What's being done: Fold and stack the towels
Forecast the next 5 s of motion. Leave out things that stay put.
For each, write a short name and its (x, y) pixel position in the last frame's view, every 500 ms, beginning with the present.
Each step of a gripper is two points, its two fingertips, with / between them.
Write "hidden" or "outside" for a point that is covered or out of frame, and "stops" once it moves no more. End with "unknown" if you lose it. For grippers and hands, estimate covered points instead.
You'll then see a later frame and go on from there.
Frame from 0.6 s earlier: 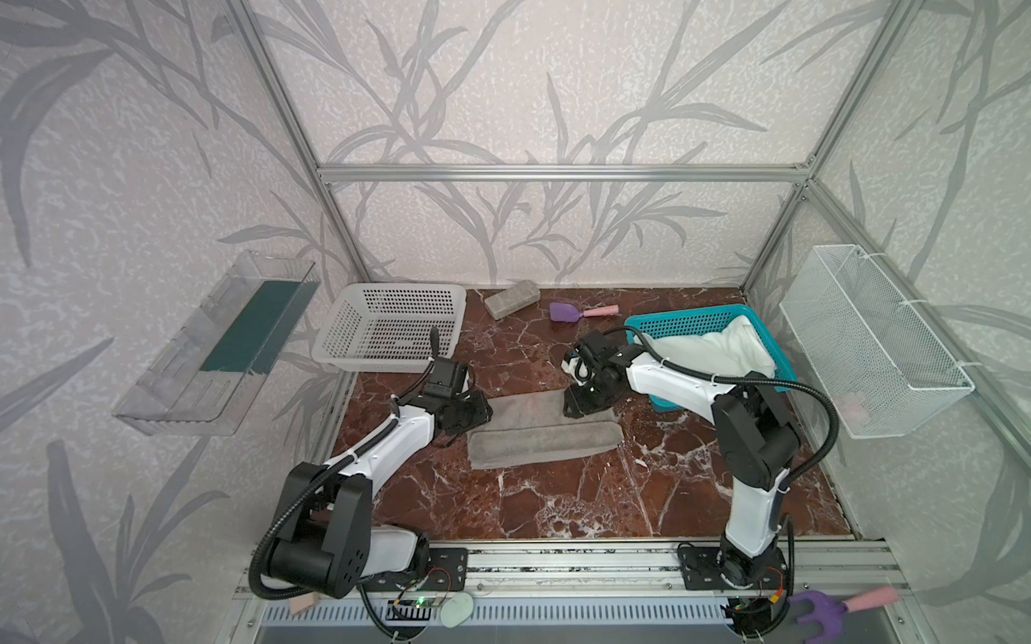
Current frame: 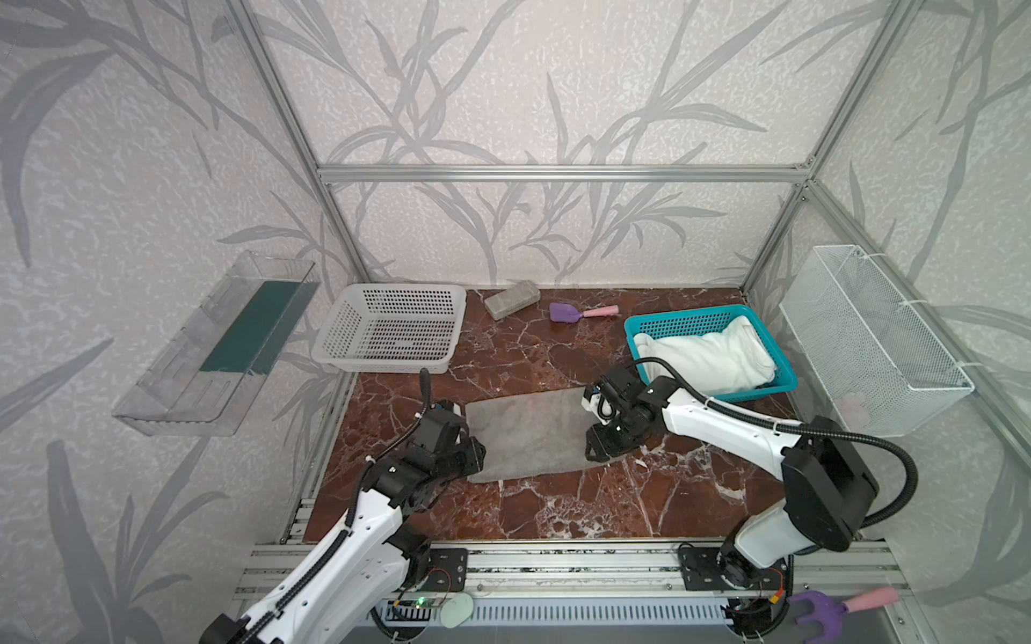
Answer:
grey towel: (535, 433) (540, 434) (545, 434) (570, 426) (672, 383) (582, 402) (598, 392) (614, 382) (622, 378) stops
teal plastic basket: (709, 354) (709, 354) (709, 354) (709, 354) (707, 356) (641, 370) (636, 372) stops
white towel: (709, 357) (709, 357) (709, 357) (709, 358) (707, 359) (646, 377) (641, 379) stops
robot's left gripper: (471, 455)/(485, 451) (538, 419)/(550, 417) (544, 434)/(556, 432) (537, 432)/(550, 430) (538, 424)/(552, 421) (526, 418)/(539, 415) (527, 416)/(541, 412) (515, 421)/(530, 418) (514, 423)/(529, 419) (510, 422)/(526, 419) (465, 367)/(494, 367)
robot's right gripper: (587, 457)/(605, 451) (596, 425)/(625, 423) (568, 418)/(585, 419) (588, 390)/(592, 390) (689, 367)/(693, 367) (599, 403)/(603, 402) (618, 353)/(622, 352) (638, 347)/(641, 346) (654, 347)/(658, 346) (658, 332)/(698, 322) (689, 358)/(737, 355)

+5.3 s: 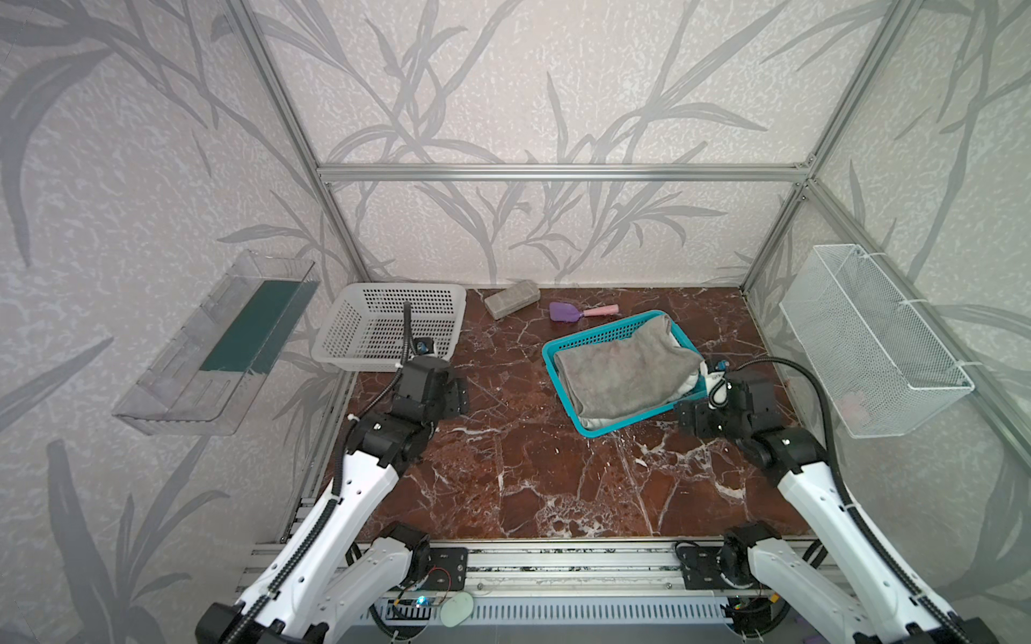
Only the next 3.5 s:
grey towel: (625, 374) (625, 374) (623, 360) (622, 339) (626, 331) stops
teal plastic basket: (630, 374) (630, 374) (625, 359) (622, 339) stops
white towel: (633, 382) (633, 382) (629, 367) hidden (631, 338) stops
robot's left gripper: (420, 388)/(460, 384) (415, 409)/(454, 400) (418, 409)/(457, 400) (415, 403)/(458, 394) (405, 406)/(448, 404) (384, 399)/(424, 389) (399, 384)/(438, 376) (401, 379)/(439, 371)
robot's right gripper: (677, 407)/(719, 403) (638, 441)/(668, 436) (607, 465)/(634, 458) (594, 403)/(622, 398) (643, 386)/(681, 378) (669, 389)/(709, 386) (673, 383)/(713, 384) (663, 372)/(701, 369)

